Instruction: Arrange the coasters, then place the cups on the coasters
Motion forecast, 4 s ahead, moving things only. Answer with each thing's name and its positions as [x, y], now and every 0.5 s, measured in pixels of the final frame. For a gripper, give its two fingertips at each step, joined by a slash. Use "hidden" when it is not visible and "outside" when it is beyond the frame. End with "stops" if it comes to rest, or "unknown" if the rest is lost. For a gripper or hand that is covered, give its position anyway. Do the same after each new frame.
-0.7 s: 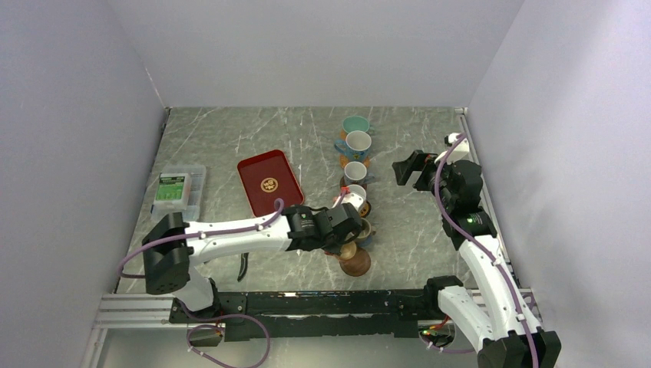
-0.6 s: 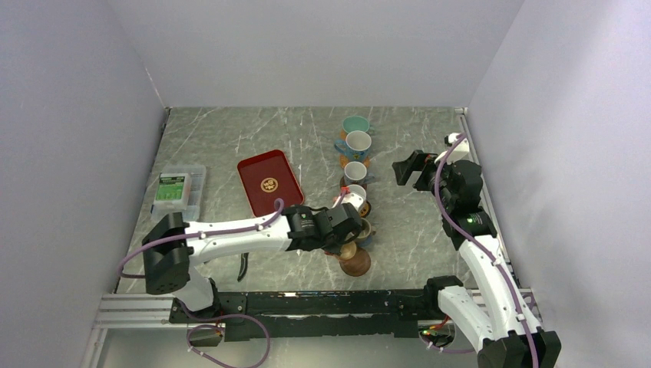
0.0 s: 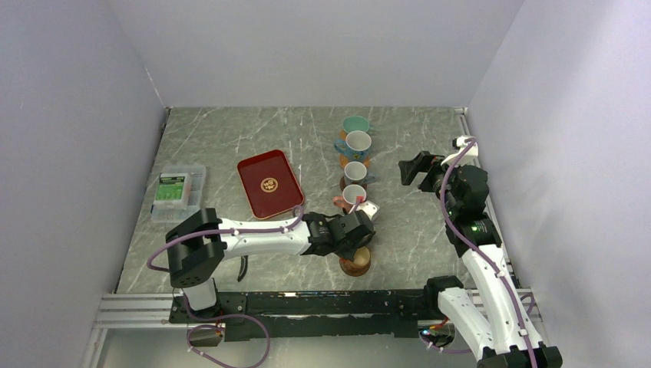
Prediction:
robot's left gripper: [352, 250]/[352, 250] [351, 252]/[352, 253] [350, 254]/[350, 255] [350, 254]/[351, 254] [340, 252]/[351, 258] [337, 225]/[361, 238] [259, 158]/[285, 156] [178, 136]/[211, 130] [177, 152]/[210, 146]
robot's right gripper: [401, 161]/[429, 164] [401, 161]/[429, 164] [401, 161]/[429, 164] [401, 162]/[429, 164] [400, 162]/[428, 164] [399, 162]/[427, 164] [408, 161]/[437, 169] [433, 147]/[464, 158] [434, 146]/[466, 156]

